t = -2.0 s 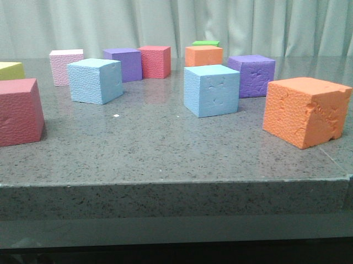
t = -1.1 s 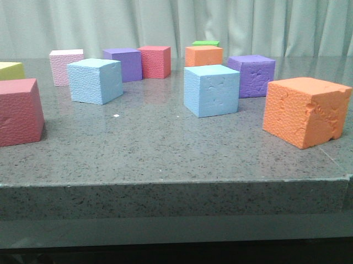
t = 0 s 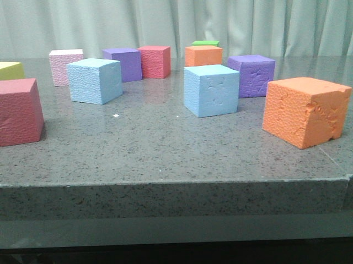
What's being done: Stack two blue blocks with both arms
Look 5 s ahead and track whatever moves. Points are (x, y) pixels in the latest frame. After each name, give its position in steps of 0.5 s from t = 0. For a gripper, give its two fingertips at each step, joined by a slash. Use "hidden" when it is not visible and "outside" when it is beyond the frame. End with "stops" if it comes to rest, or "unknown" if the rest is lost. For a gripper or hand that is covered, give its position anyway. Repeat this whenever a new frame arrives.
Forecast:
light blue foam block: (212, 90) (212, 90) (212, 90) (212, 90) (212, 90) (212, 90) (212, 90) (212, 84) (168, 100) (133, 95) (119, 109)
robot's right gripper: outside outside outside outside outside (184, 24)/(224, 33) (182, 57)/(220, 62) (188, 56)/(216, 58) (141, 69)/(165, 59) (92, 60)/(122, 52) (91, 78)/(120, 68)

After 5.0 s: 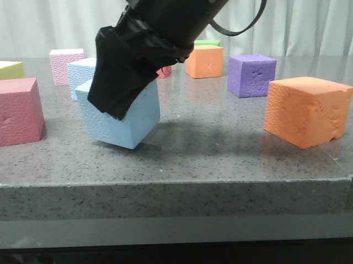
light blue foam block: (119, 110) (122, 116) stops
light blue foam block: (95, 80) (95, 80) (95, 80) (95, 80) (95, 80) (95, 80) (95, 80) (95, 80) (95, 80) (95, 80) (87, 36)
robot's left gripper: outside outside outside outside outside outside outside (92, 25)/(123, 29) (96, 44)/(128, 48) (100, 45)/(122, 47) outside
robot's right gripper: (91, 78)/(121, 68) (86, 75)/(124, 62) outside outside outside outside outside outside outside stops

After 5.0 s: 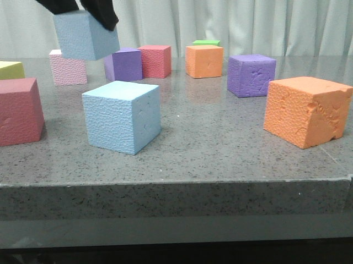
light blue foam block: (87, 35) (106, 4) (110, 28) (117, 55) (117, 63) stops

